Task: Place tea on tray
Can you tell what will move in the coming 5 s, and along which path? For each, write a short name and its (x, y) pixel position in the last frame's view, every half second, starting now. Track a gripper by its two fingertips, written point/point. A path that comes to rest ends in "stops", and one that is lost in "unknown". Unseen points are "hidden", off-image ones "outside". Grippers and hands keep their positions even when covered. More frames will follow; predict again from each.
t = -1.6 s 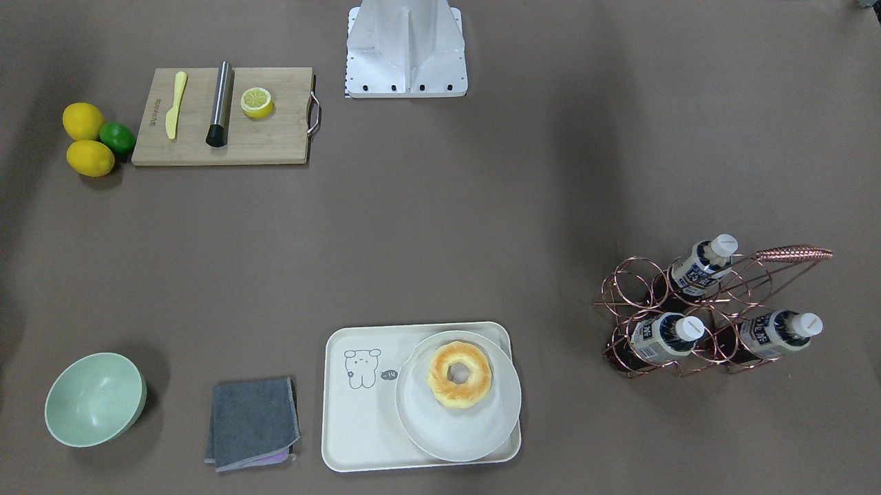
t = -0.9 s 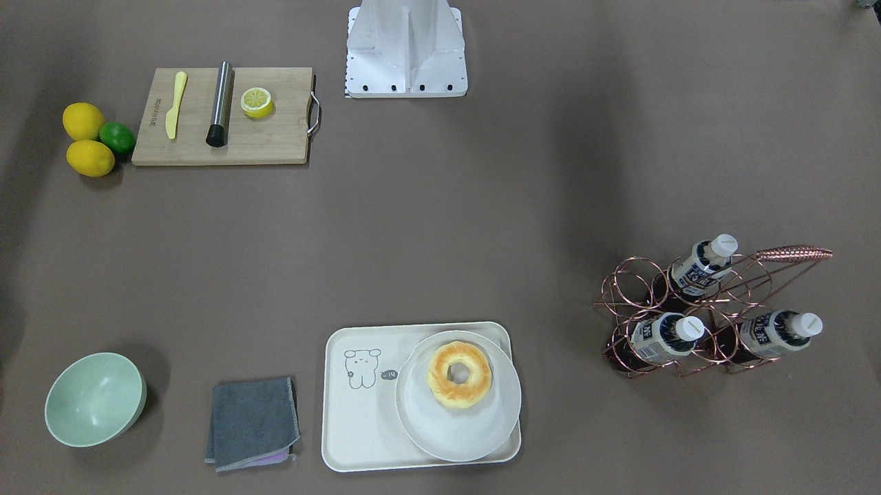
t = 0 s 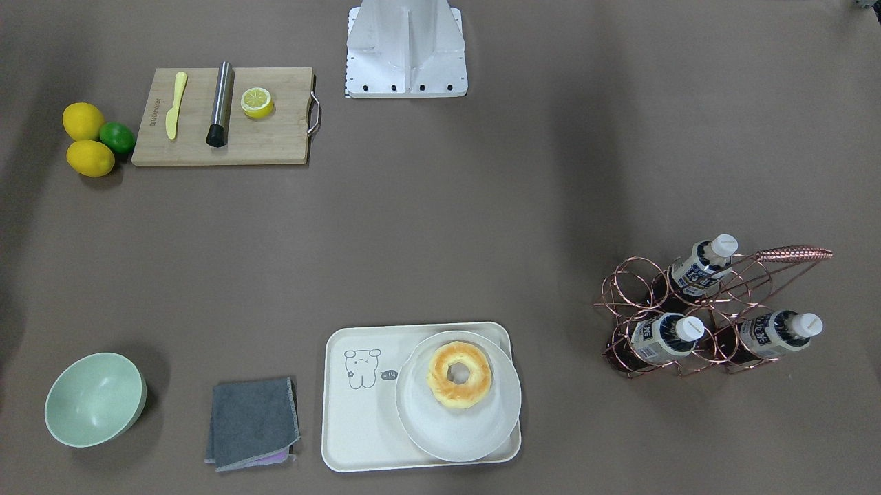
dark tea bottle with white cap: (694, 274) (694, 274) (694, 274) (694, 274) (694, 274) (694, 274) (694, 274) (694, 274) (695, 274) (696, 266) (698, 225)
robot's left gripper: outside outside outside outside (854, 173)/(802, 162) (772, 214)/(718, 207) (736, 246)/(687, 242) (739, 250)/(692, 244) (734, 250)/(704, 246) (736, 247)/(715, 245) (785, 198)/(762, 196)

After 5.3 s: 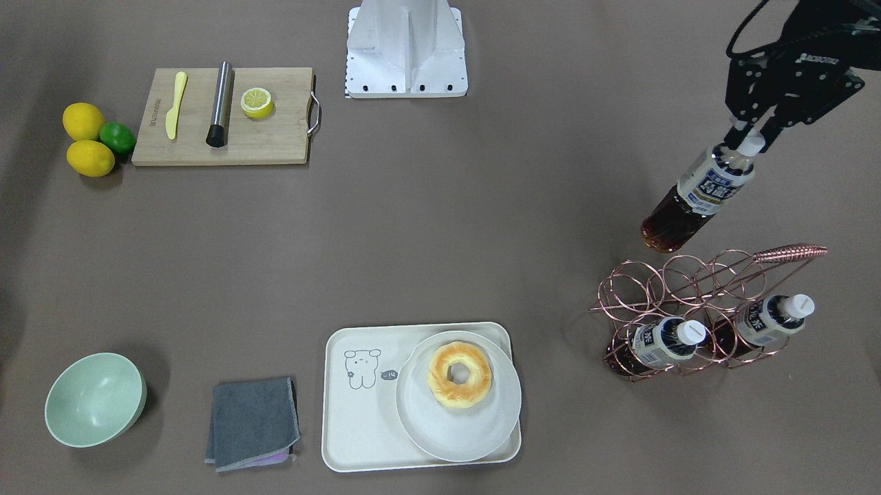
dark tea bottle with white cap: (699, 195) (594, 183) (488, 171) (416, 162) (415, 163) stops
robot's left gripper: (754, 151)/(730, 148) (569, 115)/(547, 113) (455, 115)/(434, 114) (424, 127)/(405, 126) (423, 129)/(404, 128) (422, 127)/(403, 126) (423, 127)/(403, 126) (436, 123)/(390, 120) (460, 112)/(407, 106) (541, 135)/(489, 130) (663, 138)/(604, 134)

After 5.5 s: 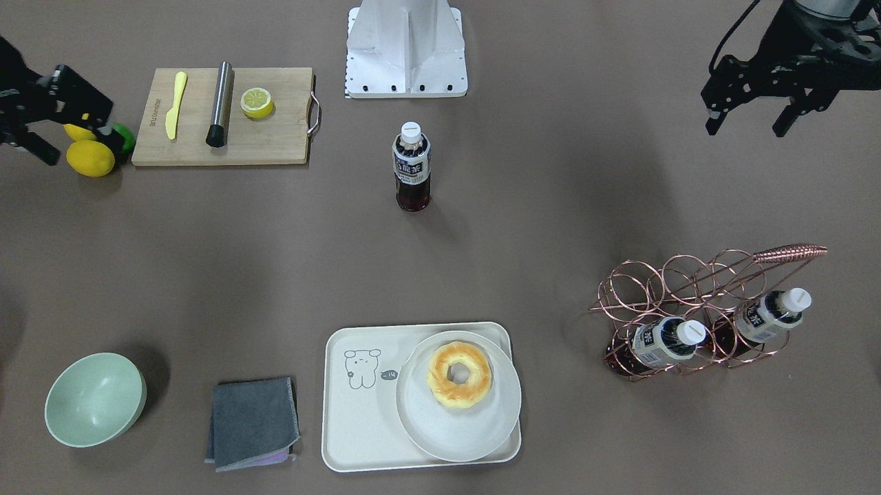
dark tea bottle with white cap: (412, 169) (412, 169) (412, 169) (412, 169) (412, 169) (414, 170) (409, 200) (388, 278) (367, 357) (359, 384) (357, 389)
robot's left gripper: (772, 134)/(709, 131) (815, 132)/(753, 132) (854, 127)/(793, 130) (870, 113)/(811, 117) (871, 107)/(814, 110) stops
robot's right gripper: (110, 151)/(48, 165) (315, 156)/(254, 167) (417, 122)/(360, 130) (432, 125)/(380, 130) (435, 133)/(390, 137) (424, 137)/(404, 139) (425, 145)/(403, 147) (424, 230)/(399, 231) (383, 350)/(356, 352) (366, 384)/(340, 386) (370, 380)/(335, 383)

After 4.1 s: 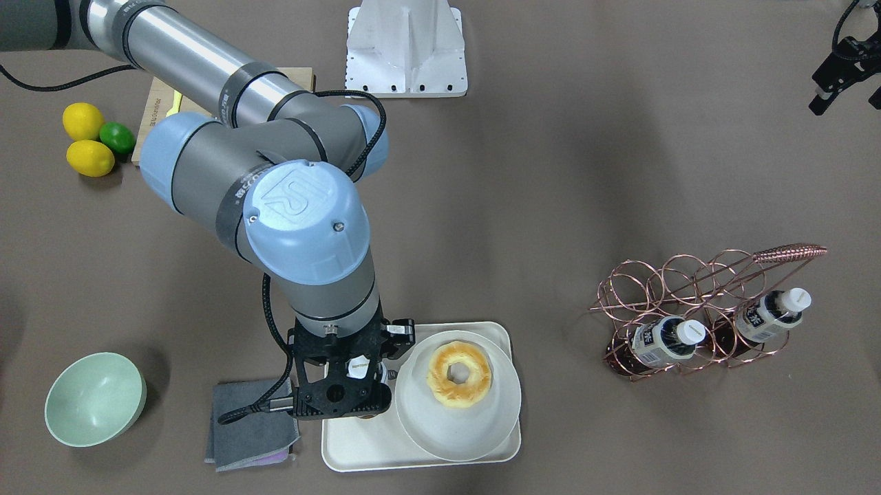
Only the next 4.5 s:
robot's left gripper: (873, 106)/(817, 111) (873, 107)/(816, 111) (872, 107)/(816, 112) (871, 109)/(815, 113) (872, 113)/(814, 116) outside/(847, 127) outside/(861, 127) outside/(864, 126) outside/(871, 129) outside/(872, 130)
robot's right gripper: (376, 368)/(349, 370) (365, 384)/(339, 386) (373, 377)/(332, 382) (362, 354)/(290, 364) (213, 291)/(137, 306) outside outside outside outside outside

